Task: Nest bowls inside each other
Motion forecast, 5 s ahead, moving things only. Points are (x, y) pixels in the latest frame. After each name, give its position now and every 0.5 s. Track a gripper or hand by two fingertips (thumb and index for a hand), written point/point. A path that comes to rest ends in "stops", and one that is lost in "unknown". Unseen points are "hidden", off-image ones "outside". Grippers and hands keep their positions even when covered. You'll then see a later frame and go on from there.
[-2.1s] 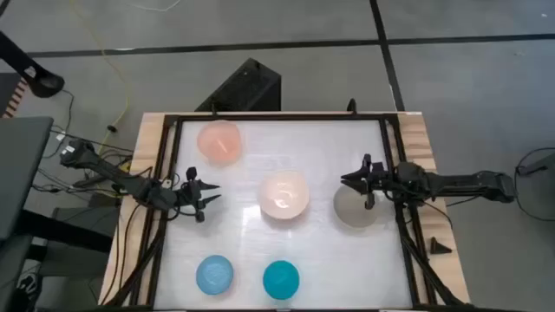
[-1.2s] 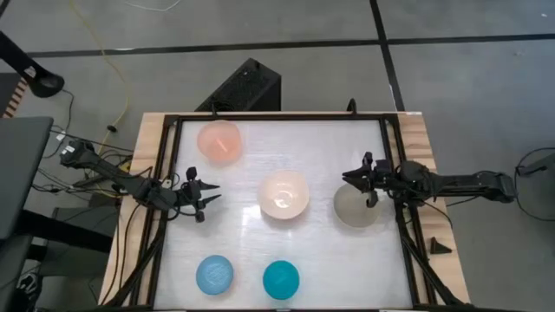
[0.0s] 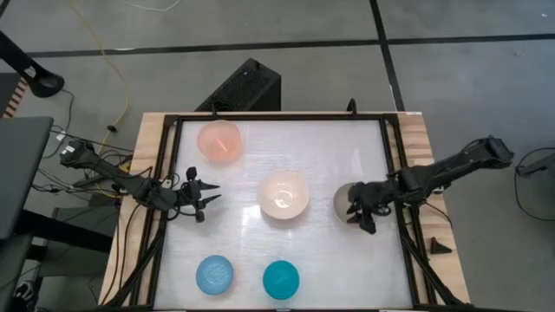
gray bowl: (357, 205) (355, 205) (336, 196) (318, 188) (299, 179) (291, 182) (282, 185) (284, 191) stops
robot's left gripper: (220, 187)/(221, 194) (220, 187)/(221, 194) (220, 187)/(221, 194) (220, 187)/(221, 194) (220, 187)/(221, 194) (220, 187)/(221, 194) (221, 187)/(222, 193) (221, 181)/(223, 189) (215, 158)/(220, 166) (220, 151)/(224, 160) (239, 162)/(239, 163)
robot's right gripper: (347, 224)/(346, 215) (344, 232)/(345, 226) (335, 210)/(335, 209) (323, 192)/(323, 191) (304, 202)/(304, 201) (285, 209)/(285, 208) (286, 209)/(285, 207) (287, 216)/(284, 206) (295, 211)/(294, 199) (308, 211)/(308, 199) (326, 200)/(328, 189)

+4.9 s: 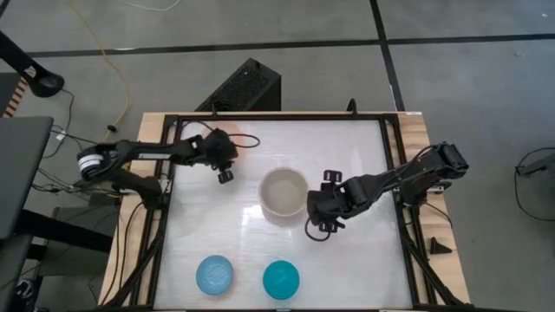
peach bowl: (221, 143) (243, 149) (260, 162) (276, 177) (285, 188) stops
robot's left gripper: (234, 159)/(234, 162) (250, 166)/(250, 166) (262, 199)/(262, 199) (277, 202)/(277, 202) (281, 210)/(280, 211) (284, 206)/(278, 216) (275, 208)/(274, 209) (277, 209)/(277, 209) (280, 204)/(280, 204) (277, 203)/(277, 203) (272, 205)/(272, 205)
robot's right gripper: (320, 204)/(321, 193) (340, 201)/(343, 191) (341, 198)/(346, 190) (341, 198)/(345, 189) (341, 200)/(345, 191) (341, 205)/(344, 196) stops

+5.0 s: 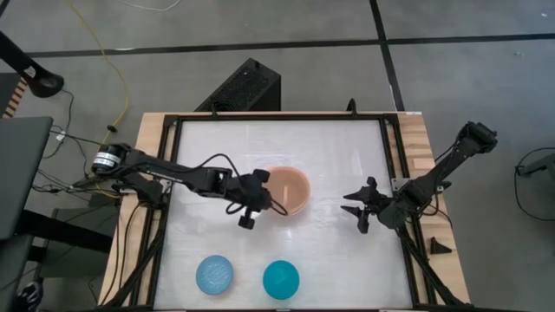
light blue bowl: (214, 275) (214, 275) (214, 275) (214, 279) (213, 281) (213, 281) (213, 278) (243, 237) (275, 186) (281, 184) (276, 189)
human hand: outside (545, 126)/(540, 135) (447, 17)/(440, 24) outside outside outside outside outside outside outside outside
robot's left gripper: (272, 205)/(272, 205) (239, 227)/(239, 227) (227, 236)/(225, 244) (222, 248)/(220, 259) (222, 240)/(220, 250) (220, 252)/(217, 263) (221, 265)/(220, 268) (259, 228)/(258, 229) (278, 159)/(278, 159) (289, 171)/(289, 171) (281, 178)/(281, 180)

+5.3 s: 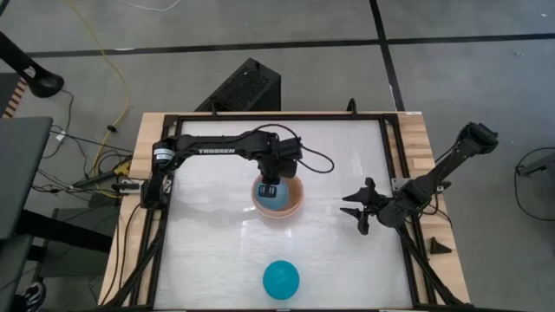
teal bowl: (281, 280) (281, 280) (281, 280) (281, 280) (284, 280) (285, 276) (285, 270) (283, 263) (281, 256) (277, 241) (272, 202)
robot's left gripper: (277, 179)/(276, 181) (282, 169)/(278, 181) (270, 177)/(265, 191) (244, 196)/(240, 211) (235, 202)/(232, 217) (239, 212)/(235, 227) (239, 218)/(235, 233) stops
robot's right gripper: (340, 209)/(343, 199) (336, 214)/(338, 204) (329, 253)/(324, 242) (310, 272)/(303, 261) (301, 291)/(294, 283) (291, 281)/(290, 280) (293, 286)/(290, 282) (295, 293)/(287, 283) (284, 273)/(282, 269) (282, 271)/(282, 271) (270, 221)/(270, 220)

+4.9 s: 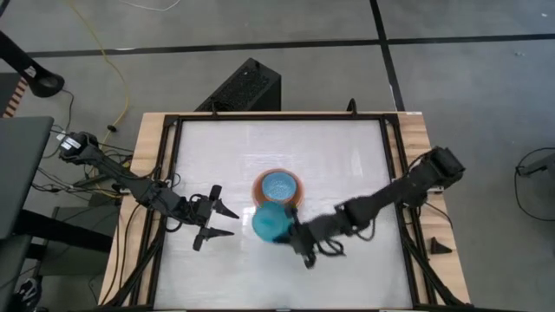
teal bowl: (272, 222) (279, 178) (280, 181) stops
robot's left gripper: (239, 219)/(234, 234) (239, 219)/(234, 234) (239, 219)/(234, 234) (239, 219)/(234, 234) (228, 222)/(223, 238) (211, 200)/(209, 216) (212, 202)/(211, 217) (212, 203)/(210, 217) (217, 192)/(215, 206) (221, 189)/(219, 202) (221, 186)/(221, 199)
robot's right gripper: (274, 242)/(274, 241) (276, 190)/(276, 190) (278, 201)/(278, 200) (278, 204)/(277, 191) (295, 205)/(294, 199) (340, 212)/(340, 205) (347, 218)/(346, 212) (345, 221)/(344, 216) (336, 219)/(334, 214) (333, 210)/(331, 205) (333, 209)/(331, 204)

